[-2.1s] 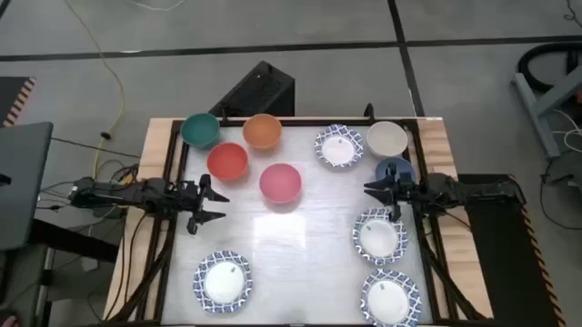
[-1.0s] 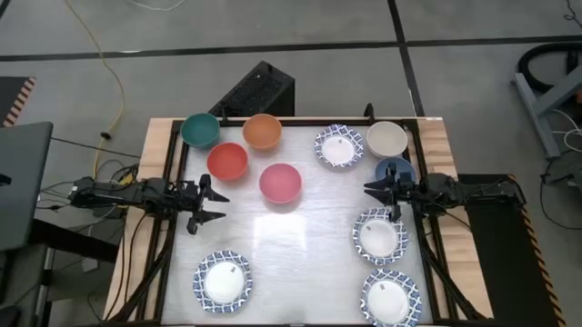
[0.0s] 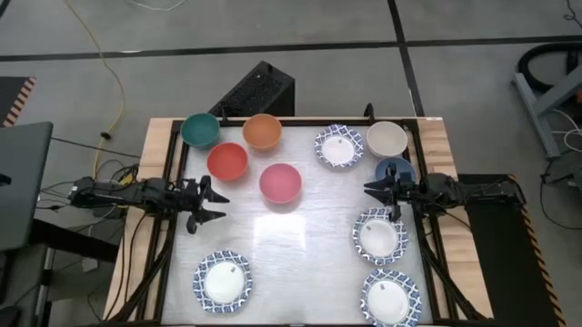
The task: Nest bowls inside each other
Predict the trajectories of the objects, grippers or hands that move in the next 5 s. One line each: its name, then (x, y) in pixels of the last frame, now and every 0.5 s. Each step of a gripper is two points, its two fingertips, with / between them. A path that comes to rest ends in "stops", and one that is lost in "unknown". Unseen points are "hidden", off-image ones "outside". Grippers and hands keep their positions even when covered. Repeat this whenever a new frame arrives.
robot's left gripper: (229, 203)/(225, 215) (229, 196)/(227, 203) (223, 183)/(216, 184) (201, 166)/(190, 169) (194, 148)/(184, 152) (205, 161)/(199, 167) (207, 171)/(202, 182) (212, 166)/(213, 177) (212, 167)/(214, 178) (218, 170)/(220, 181) (224, 175)/(226, 187)
robot's right gripper: (363, 190)/(363, 185) (363, 191)/(363, 185) (365, 188)/(364, 184) (365, 178)/(365, 177) (399, 154)/(396, 150) (386, 147)/(386, 143) (366, 170)/(367, 163) (371, 199)/(373, 193) (384, 263)/(386, 257) (397, 277)/(401, 272) (364, 260)/(372, 246)

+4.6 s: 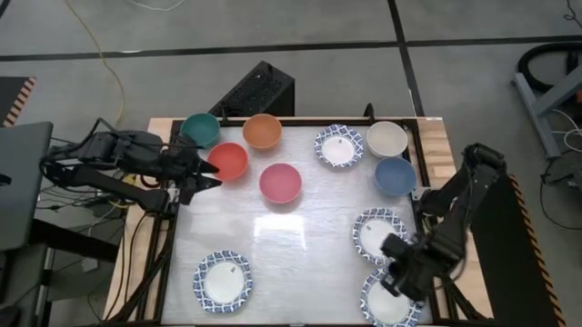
blue patterned paper plate: (380, 236) (380, 236) (379, 237) (377, 238) (382, 255) (388, 277) (391, 292) (388, 297) (387, 301) (386, 301) (377, 299)
blue patterned paper plate: (391, 300) (391, 300) (391, 300) (391, 300) (391, 300) (391, 300) (390, 300) (389, 301) (387, 302) (386, 302) (377, 299)
robot's left gripper: (221, 172)/(222, 183) (223, 175)/(225, 187) (222, 175)/(225, 187) (222, 175)/(224, 187) (223, 172)/(225, 185) (221, 160)/(226, 172) (221, 156)/(226, 168) (221, 156)/(226, 168) (221, 156)/(226, 168) (222, 160)/(226, 172) (220, 162)/(225, 174)
robot's right gripper: (387, 271)/(391, 266) (361, 261)/(370, 245) (361, 256)/(370, 241) (365, 248)/(365, 247) (378, 267)/(378, 267) (397, 304)/(397, 304) (390, 320)/(390, 320) outside/(390, 318) outside/(386, 312) (373, 306)/(374, 305) (356, 284)/(356, 284)

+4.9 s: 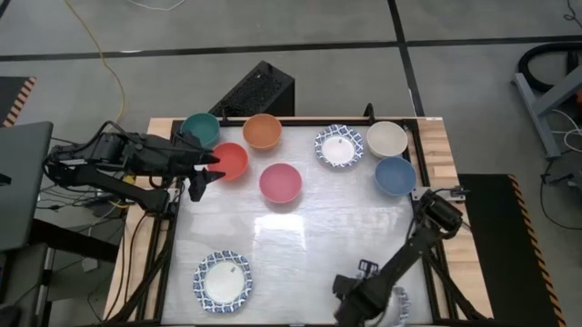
blue patterned paper plate: (379, 302) (366, 287) (353, 271) stops
blue patterned paper plate: (379, 302) (366, 287) (353, 272) stops
blue patterned paper plate: (223, 282) (223, 282) (223, 282) (223, 282) (223, 282) (223, 282) (223, 282) (225, 279) (249, 241) (267, 181) (282, 159)
robot's left gripper: (221, 161)/(225, 174) (220, 162)/(225, 174) (212, 192)/(212, 204) (206, 226)/(205, 239) (217, 236)/(217, 251) (220, 243)/(221, 257) (219, 252)/(220, 267) (220, 256)/(221, 257) (237, 225)/(237, 225) (240, 167)/(240, 167) (257, 150)/(257, 150)
robot's right gripper: (359, 291)/(359, 291) (342, 255)/(342, 255) (335, 242)/(337, 238) (343, 228)/(350, 216) (347, 231)/(353, 218) (349, 232)/(355, 219) (351, 231)/(357, 217) (352, 229)/(358, 216) (345, 211)/(354, 200) (335, 188)/(346, 178) (311, 165)/(322, 152)

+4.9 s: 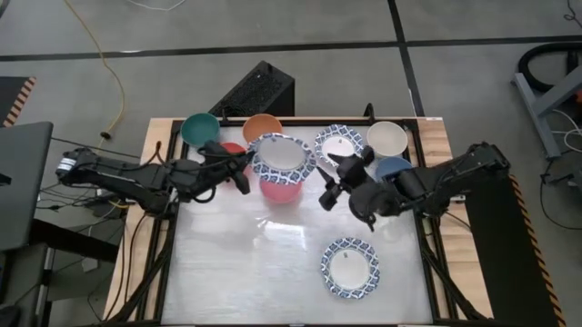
blue patterned paper plate: (282, 159) (285, 160) (288, 161) (303, 162) (336, 211) (353, 237) (353, 253) (353, 266) stops
robot's left gripper: (255, 151)/(255, 151) (259, 149)/(259, 149) (261, 151)/(262, 152) (260, 160)/(268, 175) (256, 164)/(265, 181) (253, 162)/(262, 179) (253, 160)/(262, 177) stops
robot's right gripper: (316, 166)/(328, 154) (309, 157)/(320, 145) (309, 154)/(310, 153) (328, 161)/(328, 161) (364, 211)/(364, 211) (373, 241)/(373, 241) (377, 256)/(377, 256) (376, 262)/(378, 262) (372, 268)/(381, 265) (375, 268)/(385, 265) (366, 242)/(375, 240)

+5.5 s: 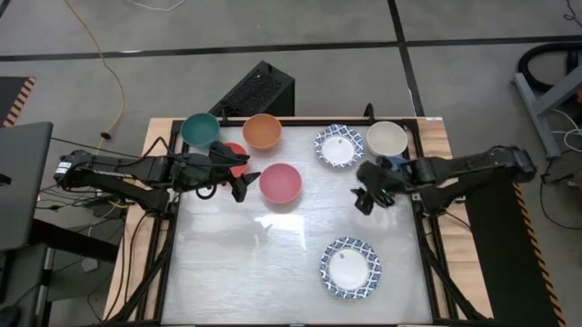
blue patterned paper plate: (339, 146) (339, 146) (339, 146) (334, 139) (323, 137) (321, 168) (340, 214) (351, 245) (350, 255) (351, 260) (350, 262)
robot's left gripper: (251, 157)/(261, 172) (249, 154)/(260, 170) (248, 155)/(259, 171) (247, 154)/(258, 169) (247, 154)/(258, 169) (245, 151)/(257, 166) (242, 147)/(255, 162) (239, 144)/(253, 157) (236, 140)/(251, 153) stops
robot's right gripper: (350, 190)/(356, 178) (343, 180)/(345, 166) (343, 169)/(346, 159) (338, 160)/(338, 160) (329, 144)/(329, 144) (331, 192)/(331, 191) (364, 235)/(364, 235) (370, 266)/(370, 266) (369, 277)/(369, 277) (369, 279)/(368, 276) (370, 283)/(369, 273)

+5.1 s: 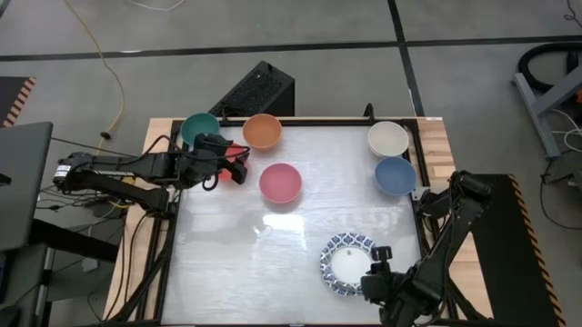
red bowl: (227, 162) (227, 162) (227, 162) (227, 162) (227, 162) (227, 162) (227, 162) (228, 163) (232, 170) (238, 168) (239, 161)
robot's left gripper: (235, 141)/(250, 153) (236, 142)/(250, 154) (249, 157)/(259, 170) (234, 150)/(246, 160) (228, 149)/(240, 160) (229, 136)/(237, 151) (227, 136)/(234, 150) (228, 148)/(234, 160) (231, 155)/(232, 158) (231, 155)/(231, 155) (229, 148)/(229, 148)
robot's right gripper: (370, 285)/(368, 273) (367, 293)/(366, 276) (364, 249)/(371, 237) (365, 220)/(375, 211) (362, 205)/(373, 197) (363, 195)/(374, 187) (362, 193)/(372, 184) stops

